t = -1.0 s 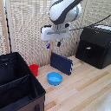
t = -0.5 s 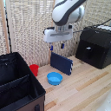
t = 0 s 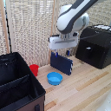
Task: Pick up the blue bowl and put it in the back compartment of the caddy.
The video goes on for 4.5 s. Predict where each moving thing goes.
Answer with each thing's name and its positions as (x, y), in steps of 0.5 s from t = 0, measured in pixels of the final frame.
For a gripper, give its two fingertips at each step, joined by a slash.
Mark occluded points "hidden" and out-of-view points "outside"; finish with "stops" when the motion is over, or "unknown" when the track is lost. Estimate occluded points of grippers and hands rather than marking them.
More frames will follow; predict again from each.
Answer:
blue bowl: (55, 79) (55, 79) (55, 79) (55, 78) (55, 76) (55, 74) (54, 64) (50, 51) (41, 41) (28, 36)
gripper: (67, 55)/(58, 56) (69, 65)/(59, 66) (68, 74)/(58, 75) (67, 80)/(57, 80) (65, 80)/(61, 81) (63, 75)/(63, 75) (62, 62)/(62, 62) (58, 49)/(58, 49) (49, 39)/(49, 39) (38, 34)/(37, 34)

